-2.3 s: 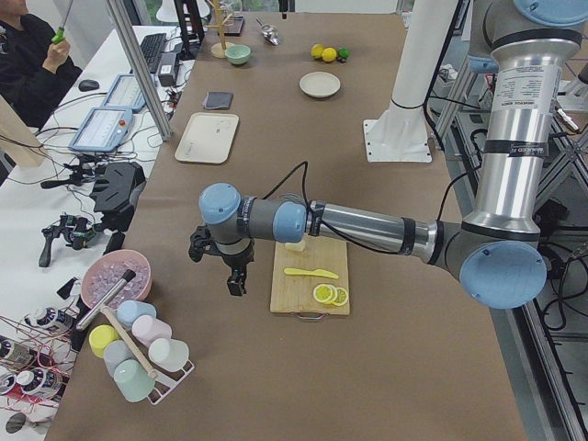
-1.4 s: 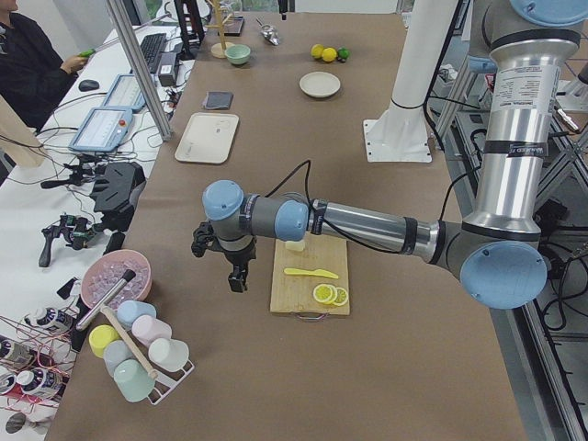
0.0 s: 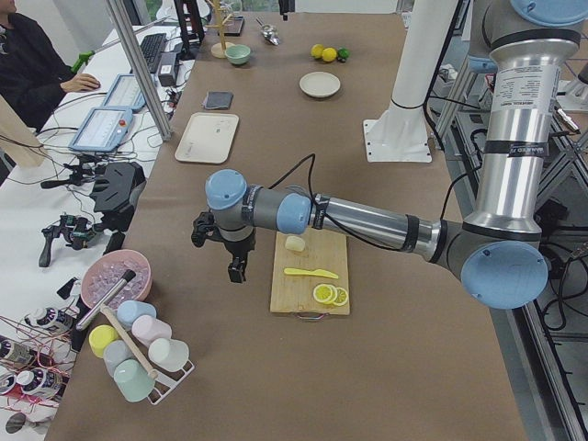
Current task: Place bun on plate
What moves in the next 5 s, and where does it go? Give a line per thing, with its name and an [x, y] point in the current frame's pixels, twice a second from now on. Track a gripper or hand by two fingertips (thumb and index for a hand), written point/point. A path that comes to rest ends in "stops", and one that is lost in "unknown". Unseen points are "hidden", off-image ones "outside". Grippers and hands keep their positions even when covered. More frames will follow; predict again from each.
round cream plate: [320, 85] [320, 85] [320, 85] [320, 85] [320, 85] [320, 85] [312, 90] [304, 96] [297, 109] [291, 128] [292, 133]
left gripper: [235, 282]/[239, 279] [233, 278]/[237, 275] [231, 274]/[235, 272] [230, 273]/[234, 270] [230, 271]/[234, 269] [231, 269]/[234, 267] [234, 262]/[237, 259] [237, 253]/[240, 250] [249, 249]/[251, 246] [267, 248]/[269, 245] [276, 249]/[278, 245]
right gripper: [284, 21]/[287, 21] [287, 33]/[289, 33] [291, 47]/[293, 46] [302, 66]/[303, 64] [308, 75]/[309, 73] [311, 78]/[312, 75] [307, 82]/[308, 79] [302, 86]/[303, 84] [298, 98]/[299, 96] [294, 116]/[294, 113] [295, 121]/[295, 118]
human hand: [91, 88]/[100, 85] [88, 81]/[97, 77] [97, 70]/[106, 66] [133, 51]/[142, 47] [128, 47]/[136, 45] [92, 55]/[100, 54] [84, 65]/[92, 62] [81, 76]/[89, 69] [77, 82]/[84, 75] [73, 83]/[78, 78] outside

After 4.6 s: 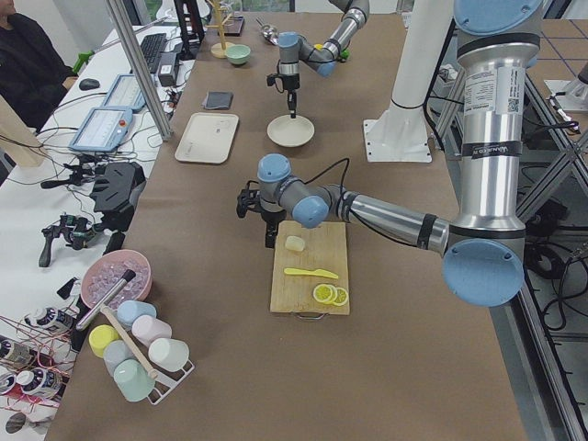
pale bun: [295, 243] [295, 243] [295, 243] [295, 242] [293, 233] [293, 206] [296, 154] [298, 140] [299, 140] [300, 141] hidden
left gripper: [269, 248]/[271, 244] [277, 250]/[279, 245] [285, 251]/[287, 245] [292, 251]/[294, 244] [290, 239]/[292, 234] [291, 210]/[292, 205] [295, 157]/[296, 153] [298, 141]/[299, 137] [300, 140]/[301, 136] [287, 151]/[288, 147] [252, 179]/[254, 175]
right gripper: [293, 118]/[293, 116] [295, 121]/[295, 119] [297, 124]/[297, 122] [298, 126]/[298, 123] [291, 118]/[292, 115] [285, 103]/[287, 101] [279, 80]/[281, 78] [278, 72]/[280, 71] [280, 71]/[281, 69] [277, 61]/[278, 59] [270, 39]/[272, 38]

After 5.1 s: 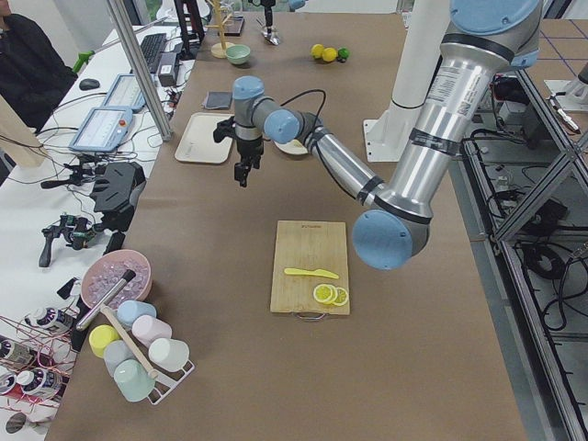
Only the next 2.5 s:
left gripper: [243, 186]/[244, 183] [224, 252]/[230, 251] [211, 299]/[221, 300] [215, 298]/[225, 298] [218, 297]/[228, 297] [220, 296]/[231, 296]
right gripper: [268, 33]/[270, 32] [270, 23]/[272, 22] [271, 16]/[274, 16] stops

